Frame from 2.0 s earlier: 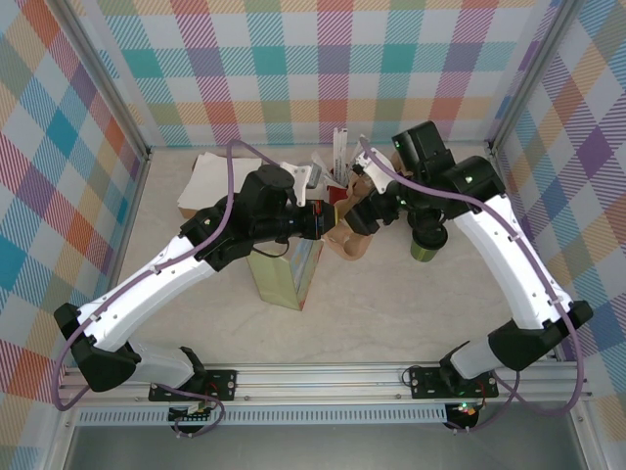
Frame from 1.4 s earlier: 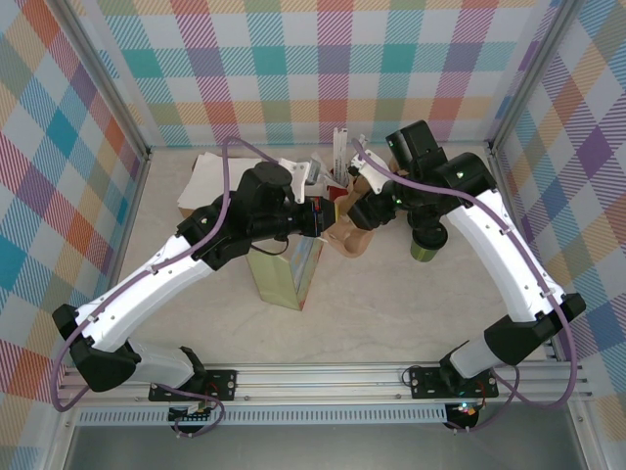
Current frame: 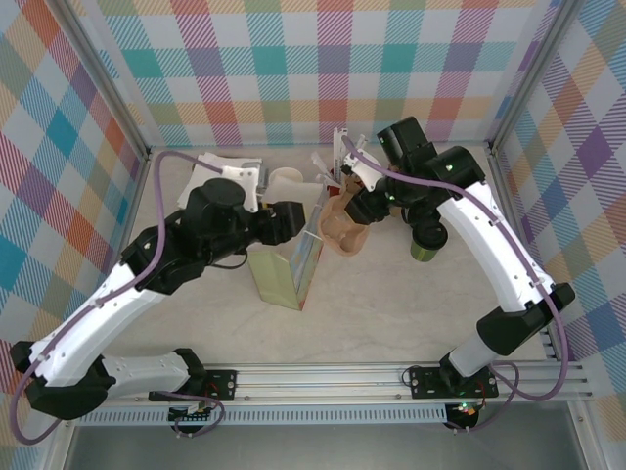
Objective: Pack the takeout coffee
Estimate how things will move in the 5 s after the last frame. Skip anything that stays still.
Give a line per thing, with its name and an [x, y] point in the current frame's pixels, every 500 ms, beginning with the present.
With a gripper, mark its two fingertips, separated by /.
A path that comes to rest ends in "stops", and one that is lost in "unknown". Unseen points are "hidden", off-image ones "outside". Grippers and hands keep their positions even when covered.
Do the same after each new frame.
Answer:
paper bag with white handles: [287, 244] [287, 244] [287, 244] [287, 244] [294, 244] [319, 251] [329, 253] [328, 255] [328, 256] [331, 255] [334, 254]
brown pulp cup carrier: [354, 208] [354, 208] [354, 209] [354, 207] [347, 203] [327, 208] [326, 216] [331, 218] [334, 217] stops
robot's left gripper: [276, 208]/[303, 209] [221, 227]/[251, 220] [231, 214]/[260, 214] [247, 217]/[261, 218] [269, 217]/[270, 217] [298, 216]/[298, 216] [306, 219]/[307, 220] [309, 222]/[312, 223] [300, 220]/[311, 223] [283, 227]/[302, 232] [279, 234]/[299, 239]
robot's right gripper: [349, 212]/[357, 202] [347, 212]/[356, 202] [349, 212]/[357, 202] [348, 210]/[356, 200] [346, 206]/[353, 196] [326, 210]/[331, 203] [319, 218]/[324, 214] [327, 222]/[334, 219] [331, 222]/[339, 219] [333, 221]/[341, 219] [337, 221]/[345, 218]

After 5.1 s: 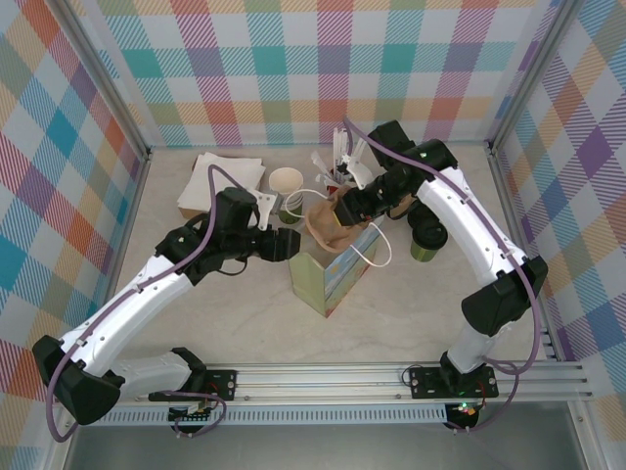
paper bag with white handles: [335, 254] [337, 254] [339, 254] [341, 254] [343, 254] [344, 254] stops
brown pulp cup carrier: [339, 217] [342, 220] [344, 225] [345, 230] [345, 234] [345, 237] [345, 241] [345, 245] [346, 250] [348, 254] [348, 257]
robot's left gripper: [279, 236]/[299, 240] [281, 240]/[301, 245] [282, 241]/[301, 246] [277, 238]/[298, 242] [278, 235]/[302, 239] [289, 223]/[315, 228] [291, 216]/[317, 220] [290, 215]/[316, 219] [289, 215]/[316, 218] [277, 210]/[306, 214] [297, 223]/[317, 223]
robot's right gripper: [338, 221]/[346, 218] [342, 223]/[350, 220] [344, 226]/[353, 223] [345, 233]/[354, 228] [347, 237]/[356, 231] [347, 239]/[356, 233] [348, 245]/[357, 238] [348, 249]/[357, 243] [349, 257]/[357, 250] [352, 260]/[360, 253] [353, 261]/[361, 254]

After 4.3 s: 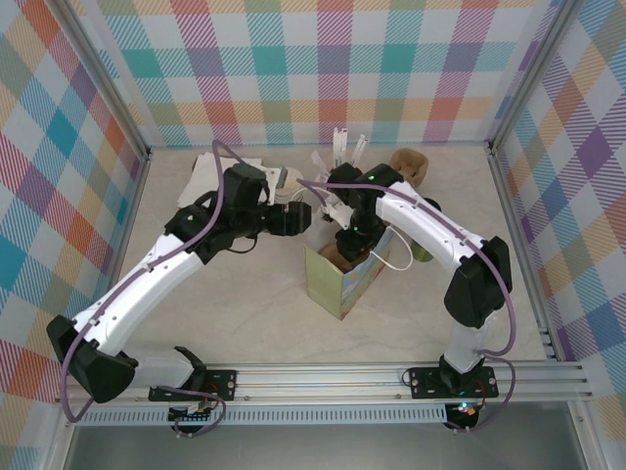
paper bag with white handles: [347, 258] [348, 257] [347, 256] [347, 255] [346, 254] [345, 253] [343, 250] [341, 248] [334, 243] [333, 240] [331, 238]
brown pulp cup carrier: [347, 253] [348, 257] hidden hidden hidden hidden hidden [345, 253] [338, 251] [335, 249] [333, 249]
robot's left gripper: [280, 210]/[308, 213] [290, 220]/[315, 221] [303, 223]/[312, 224] [307, 222]/[308, 222] [307, 220]/[307, 220] [307, 219]/[307, 219] [309, 217]/[309, 217] [308, 217]/[308, 217] [304, 218]/[304, 218] [300, 219]/[300, 219] [298, 219]/[298, 219]
robot's right gripper: [350, 257]/[358, 250] [352, 261]/[360, 253] [354, 261]/[362, 254] [354, 265]/[362, 257] [355, 267]/[363, 259] [351, 268]/[362, 258] [339, 259]/[358, 242] [330, 239]/[357, 219] [327, 224]/[358, 204] [336, 198]/[371, 181] [394, 177]/[434, 177]

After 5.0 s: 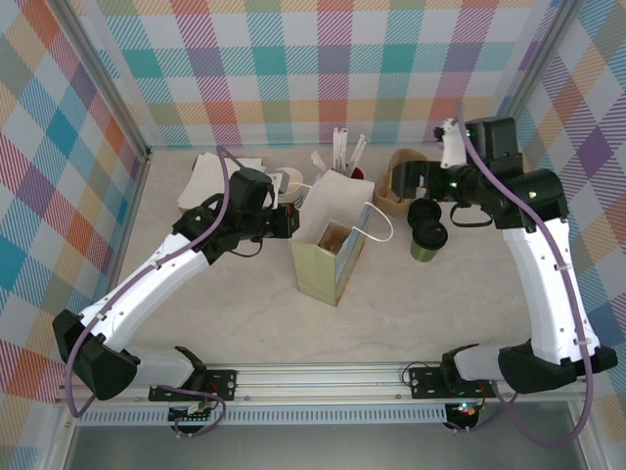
robot's left gripper: [298, 219]/[298, 219] [295, 219]/[301, 219] [291, 216]/[306, 216] [279, 199]/[302, 201] [301, 173]/[325, 181] [315, 167]/[336, 176] [319, 177]/[332, 182] [322, 179]/[322, 179] [307, 180]/[307, 180] [284, 184]/[284, 184] [274, 194]/[274, 194]
robot's right gripper: [396, 177]/[435, 177] [434, 199]/[470, 212] [427, 228]/[461, 242] [425, 233]/[458, 247] [424, 235]/[458, 249] [424, 237]/[457, 250] stops

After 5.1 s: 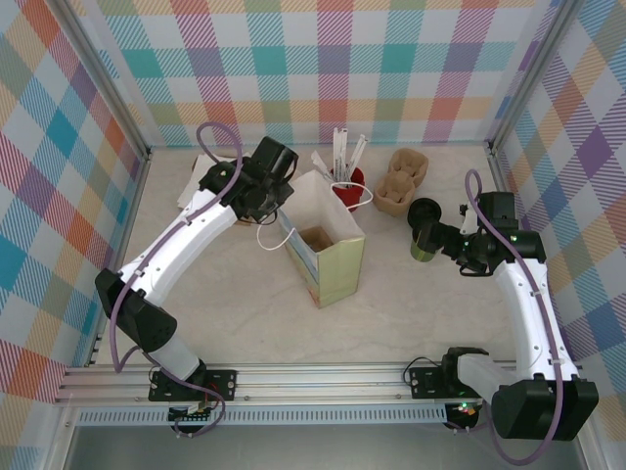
robot's left gripper: [273, 196]/[273, 196] [265, 201]/[276, 193] [248, 191]/[277, 178] [238, 189]/[278, 182] [231, 212]/[271, 211] [231, 214]/[270, 213] [230, 213]/[270, 213] [230, 213]/[270, 213] [231, 213]/[270, 213] [231, 213]/[271, 213] [230, 210]/[269, 207]
robot's right gripper: [424, 242]/[457, 255] [424, 243]/[458, 256] [425, 242]/[459, 254] [426, 243]/[461, 254] [423, 249]/[458, 257] [418, 249]/[454, 254] [413, 243]/[448, 246] [412, 241]/[446, 242] stops

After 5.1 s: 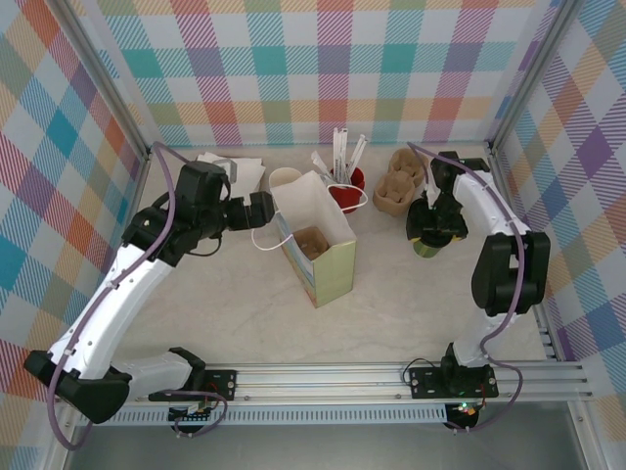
paper bag with white handles: [316, 240] [316, 240] [316, 240] [316, 240] [318, 243] [324, 250] stops
brown pulp cup carrier: [317, 252] [317, 252] [317, 252] [317, 252] [318, 255] [323, 260] [324, 262] stops
green coffee cup with black lid: [431, 237] [425, 231] [414, 222] [391, 205] [354, 209] [330, 221] [323, 228] [320, 235] [328, 233] [331, 240] [333, 246]
robot's left gripper: [228, 208]/[266, 204] [241, 194]/[276, 192] [262, 183]/[292, 185] [277, 188]/[296, 188] [287, 192]/[302, 191] [288, 203]/[303, 202] [276, 210]/[294, 209] [274, 213]/[292, 212] stops
robot's right gripper: [415, 240]/[445, 239] [408, 239]/[440, 236] [396, 228]/[429, 223] [377, 209]/[411, 203] [338, 211]/[370, 202] [313, 228]/[345, 217] [300, 238]/[332, 227] [303, 241]/[334, 230] [312, 238]/[343, 227] [316, 246]/[346, 232] [316, 251]/[345, 237]

